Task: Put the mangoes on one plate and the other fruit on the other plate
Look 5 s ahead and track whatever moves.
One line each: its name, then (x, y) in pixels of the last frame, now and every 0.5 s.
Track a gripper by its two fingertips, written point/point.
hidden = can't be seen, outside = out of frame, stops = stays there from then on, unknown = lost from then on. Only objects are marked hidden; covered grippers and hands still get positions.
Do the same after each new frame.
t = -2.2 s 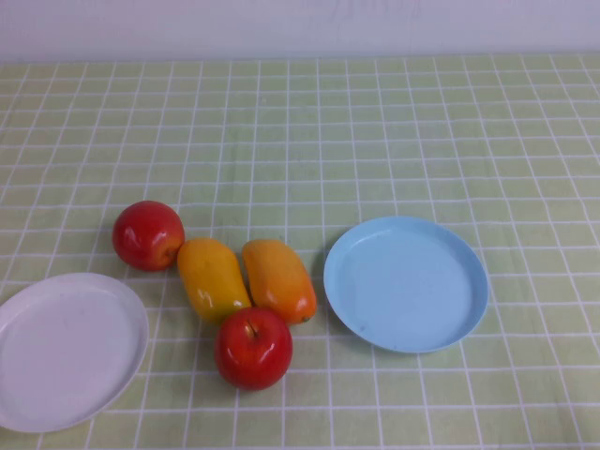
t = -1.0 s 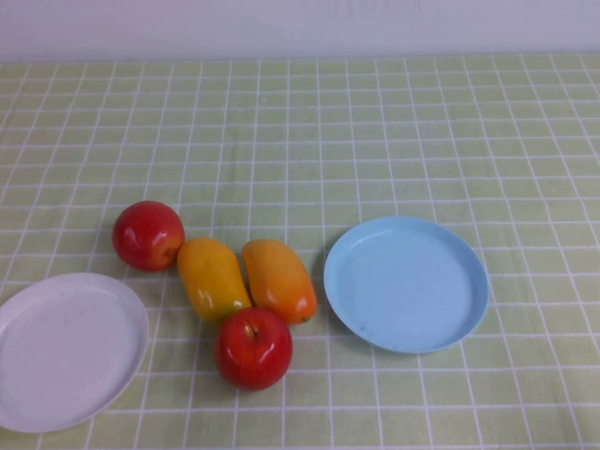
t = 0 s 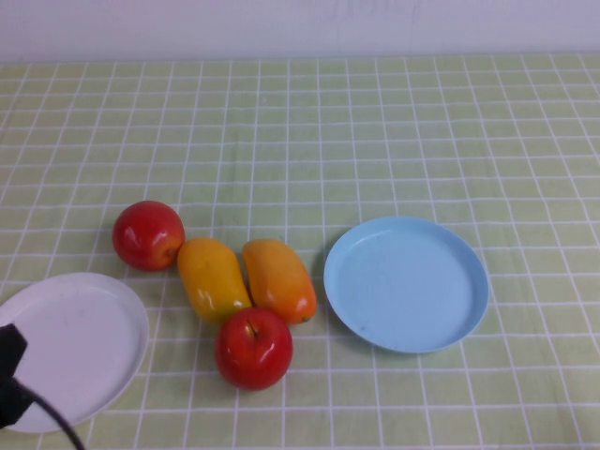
red apple with stem: (253, 348) (253, 348) (253, 348) (253, 348) (253, 348) (254, 350) (254, 351) (184, 351) (97, 351) (27, 352) (25, 356)
robot's left gripper: (8, 343)/(8, 343) (95, 290)/(95, 290) (204, 327)/(204, 327) (217, 306)/(251, 338) (233, 311)/(279, 352) (240, 313)/(285, 353) (240, 317)/(283, 356) (201, 306)/(240, 347) (17, 292)/(77, 307) outside/(51, 335) outside/(7, 317)

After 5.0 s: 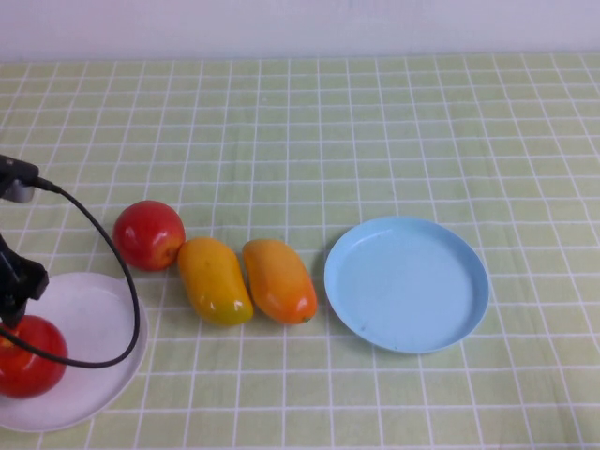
red apple with yellow patch: (148, 235) (148, 235) (148, 235) (148, 235) (148, 235) (147, 228) (133, 215) (116, 201) (112, 256) (95, 316) (94, 335)
robot's left gripper: outside/(7, 317) (94, 265)/(160, 280) (161, 217)/(222, 220) (144, 198)/(177, 210) (117, 187)/(162, 222) (126, 196)/(166, 232) (126, 201)/(164, 231) (104, 176)/(145, 207) (72, 244)/(121, 274) (74, 300)/(121, 327) (77, 297)/(127, 327)

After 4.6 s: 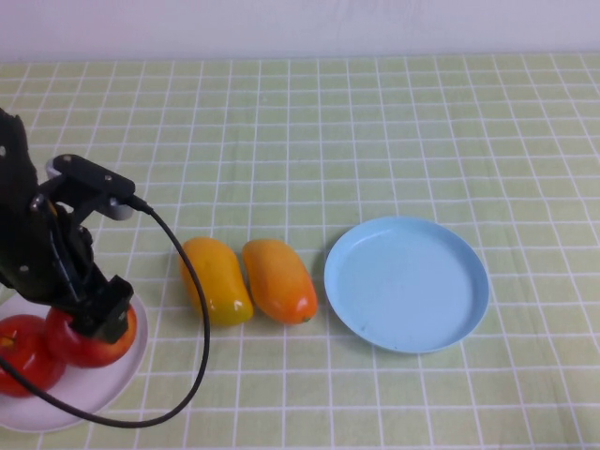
red apple with yellow patch: (91, 327) (95, 337) (99, 348) stops
robot's left gripper: (67, 300)/(113, 329) (73, 295)/(125, 326) (30, 261)/(92, 287) outside outside outside outside outside stops

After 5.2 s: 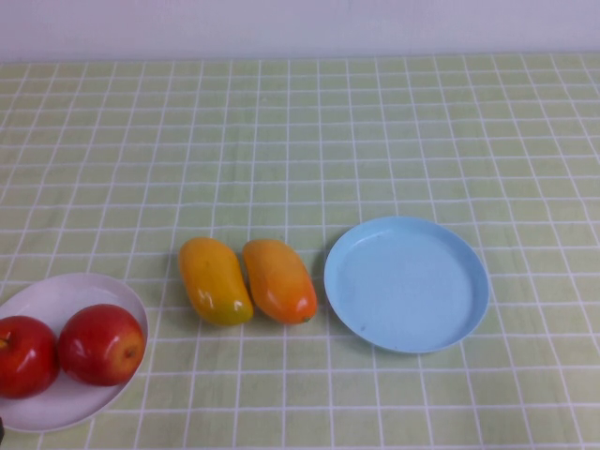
orange mango: (279, 280) (279, 280) (279, 280) (281, 278) (284, 273) (294, 270) (334, 280) (374, 290) (386, 288) stops
yellow mango: (215, 280) (215, 280) (215, 280) (215, 280) (215, 280) (215, 280) (215, 280) (215, 280) (215, 280) (216, 270) (218, 258)
robot's right gripper: outside outside (430, 271)/(430, 271) (262, 254)/(300, 234) (256, 285)/(305, 257) (254, 276)/(296, 253) (337, 268)/(386, 247) (356, 294)/(410, 272) (288, 270)/(345, 246) (186, 274)/(237, 248) (195, 298)/(241, 272)

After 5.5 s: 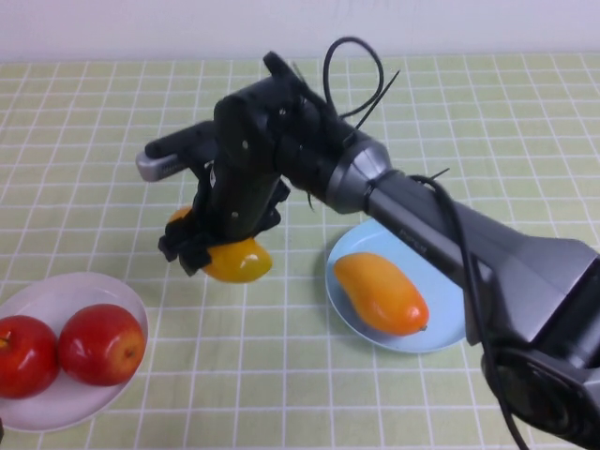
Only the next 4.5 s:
yellow mango: (220, 246) (325, 227) (443, 264) (438, 283) (448, 262) (434, 272) stops
robot's right gripper: (192, 266)/(235, 243) (309, 243)/(355, 219) (410, 273)/(456, 255) (407, 279)/(464, 257) (462, 184)/(475, 181) (583, 228)/(584, 228) outside outside outside outside

